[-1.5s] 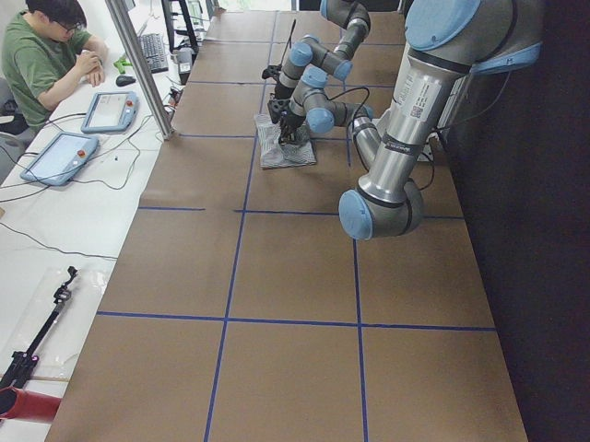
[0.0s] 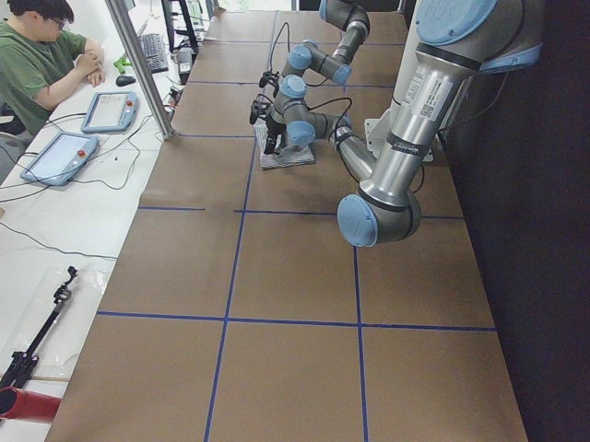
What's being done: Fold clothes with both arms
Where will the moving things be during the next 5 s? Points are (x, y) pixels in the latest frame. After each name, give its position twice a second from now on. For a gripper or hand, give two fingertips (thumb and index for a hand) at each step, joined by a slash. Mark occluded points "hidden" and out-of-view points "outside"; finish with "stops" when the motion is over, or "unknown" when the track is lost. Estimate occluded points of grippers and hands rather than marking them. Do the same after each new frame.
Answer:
hand on the left: (96, 53)/(100, 59) (96, 54)/(100, 60) (96, 55)/(100, 60) (92, 54)/(97, 60) (38, 43)/(48, 48) outside outside outside outside outside outside
hand on the right: (89, 74)/(94, 86) (90, 74)/(94, 86) (90, 74)/(95, 86) (90, 73)/(95, 85) (85, 57)/(92, 61) (91, 42)/(98, 46) (94, 29)/(100, 31) (68, 25)/(70, 16) (54, 28)/(53, 21) (43, 30)/(39, 26) (43, 30)/(39, 26)
robot's right gripper: (268, 125)/(275, 115) (286, 136)/(287, 122) (286, 138)/(285, 123) (268, 136)/(269, 120) (241, 127)/(243, 111) (243, 122)/(244, 107) (265, 121)/(265, 106) (271, 124)/(270, 112) (270, 118)/(269, 116) (267, 115)/(267, 115) (252, 106)/(252, 106)

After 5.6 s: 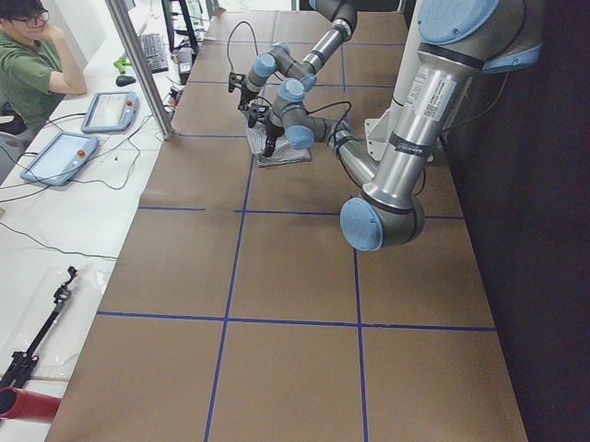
robot's left gripper: (265, 156)/(268, 137) (265, 156)/(268, 137) (265, 157)/(268, 138) (265, 157)/(268, 138) (265, 157)/(268, 138) (265, 157)/(268, 138) (265, 156)/(268, 137) (264, 158)/(266, 140) (254, 160)/(253, 145) (250, 157)/(249, 152) (252, 160)/(251, 154)
robot's right gripper: (240, 109)/(240, 109) (240, 115)/(240, 105) (250, 124)/(252, 110) (256, 125)/(257, 120) (256, 123)/(256, 122) (250, 117)/(250, 117) (247, 116)/(247, 115) (242, 110)/(244, 101) (243, 101)/(246, 89) stops

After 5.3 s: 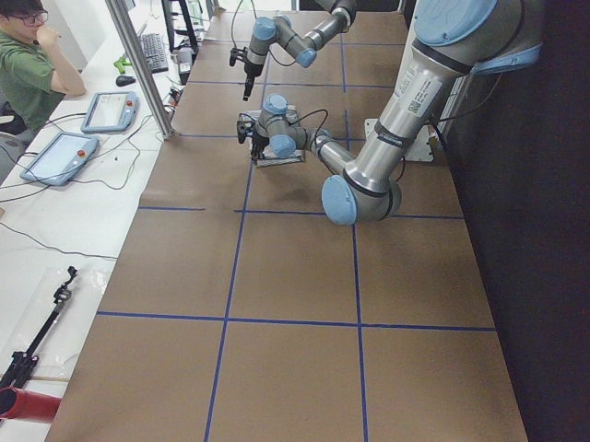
hand on the left: outside outside (55, 25)/(65, 24) (67, 34)/(75, 35) (85, 48)/(92, 51) (95, 57)/(100, 62) stops
hand on the right: (40, 33)/(39, 27) (53, 32)/(56, 31) (66, 31)/(73, 35) (75, 39)/(84, 44) (83, 51)/(90, 57) (88, 64)/(93, 71) (88, 71)/(90, 81) stops
robot's left gripper: (254, 160)/(253, 155) (255, 160)/(255, 155) (255, 158)/(255, 157) (249, 166)/(249, 166) (245, 169)/(245, 169) (240, 168)/(243, 155) (239, 175)/(249, 157) (231, 217)/(250, 200) (241, 282)/(257, 258) (248, 321)/(260, 289) (260, 329)/(269, 295)
robot's right gripper: (245, 100)/(248, 88) (245, 101)/(248, 88) (245, 100)/(248, 88) (245, 101)/(248, 88) (246, 101)/(248, 88) (244, 96)/(246, 84) (250, 64)/(249, 53) (266, 33)/(262, 24) (287, 21)/(284, 13) (294, 7)/outside (295, 3)/outside

